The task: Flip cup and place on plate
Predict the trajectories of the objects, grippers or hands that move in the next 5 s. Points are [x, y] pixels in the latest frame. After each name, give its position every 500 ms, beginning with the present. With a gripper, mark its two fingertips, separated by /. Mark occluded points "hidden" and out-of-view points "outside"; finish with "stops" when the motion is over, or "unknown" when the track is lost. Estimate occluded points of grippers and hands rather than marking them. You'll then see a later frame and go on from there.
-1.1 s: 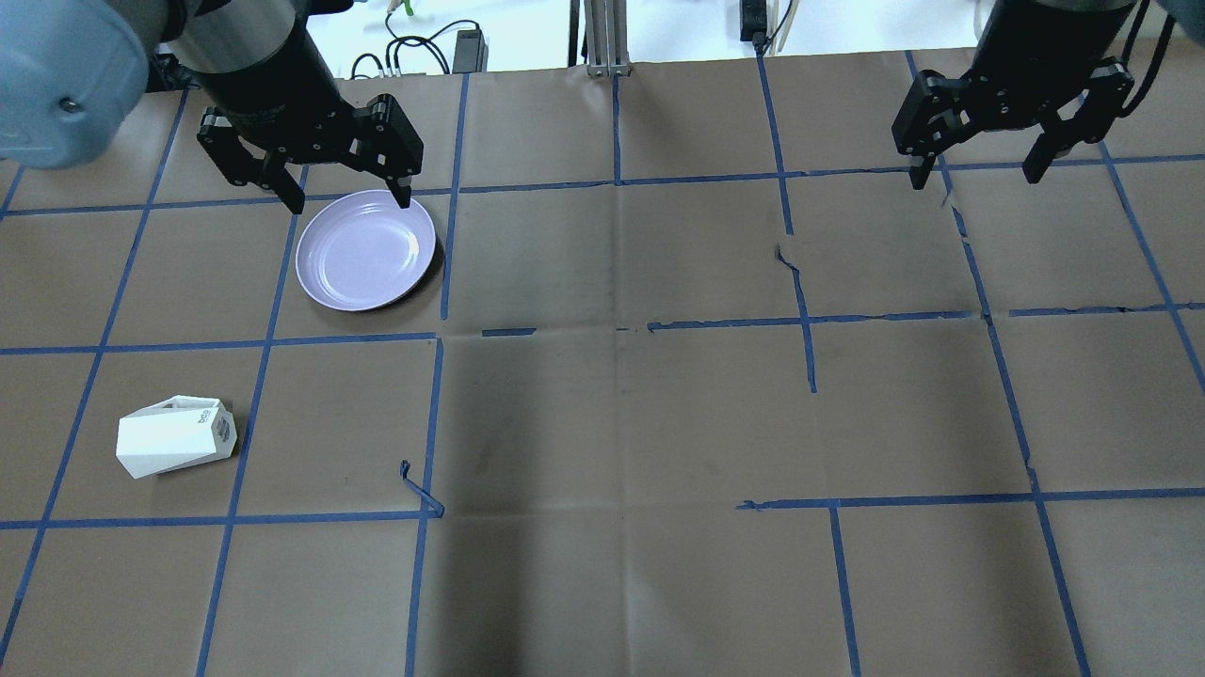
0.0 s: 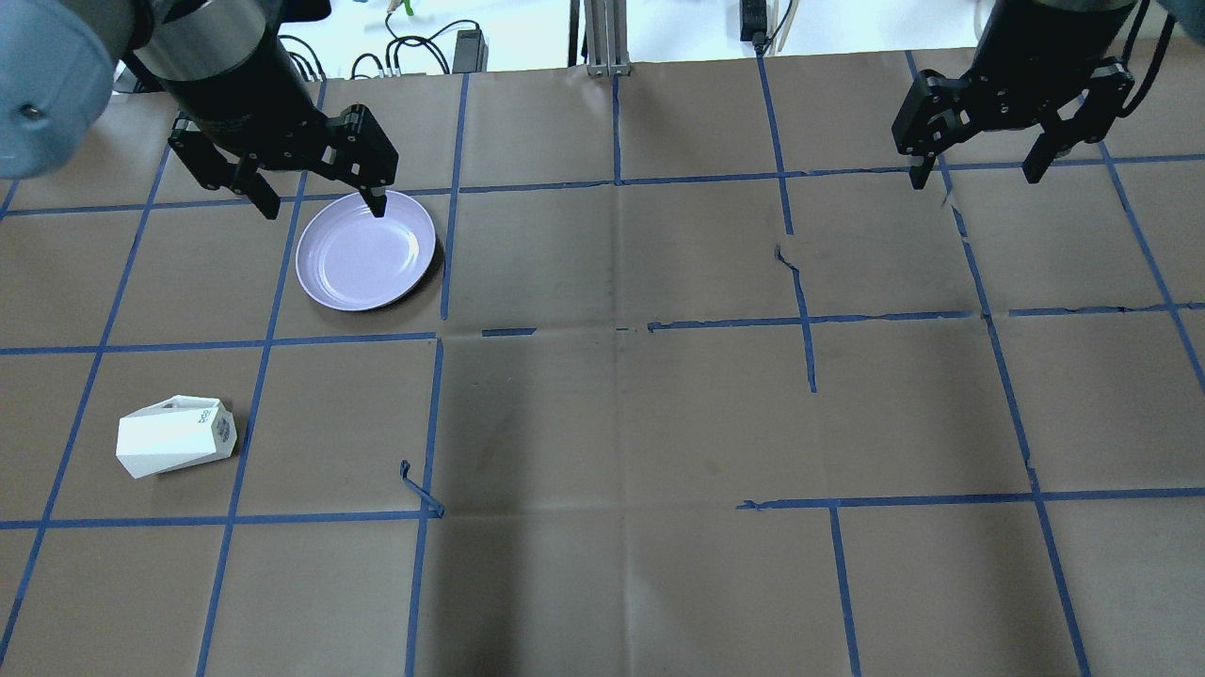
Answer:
robot's left gripper: [276, 213]/[374, 210] [118, 224]/[214, 224] [0, 291]/[68, 284] outside/[1, 357] [39, 405]/[36, 399] [93, 425]/[77, 420] [123, 441]/[94, 431] [141, 442]/[103, 427] [150, 431]/[111, 413] [147, 422]/[134, 415] [138, 418]/[137, 418]

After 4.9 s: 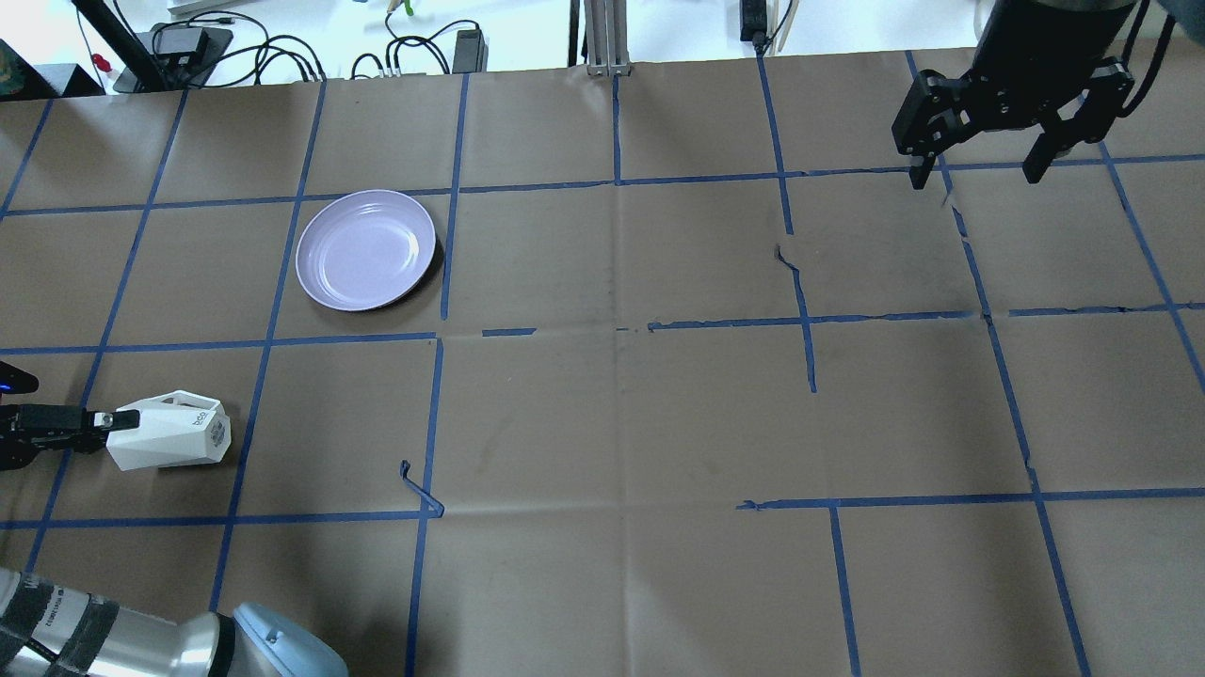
white faceted cup: [169, 431] [141, 415] [113, 371] [146, 285] [224, 208] [291, 182] [323, 188] [341, 207] [359, 225] stops
robot's left gripper: [140, 419]/[138, 418] [101, 390]/[99, 389] [85, 322]/[85, 320] [162, 233]/[164, 233] [254, 181]/[257, 182] [322, 162]/[324, 164] [366, 182]/[369, 183] [380, 210]/[383, 211] [371, 214]/[385, 220] [318, 178]/[377, 204] [263, 166]/[343, 188]

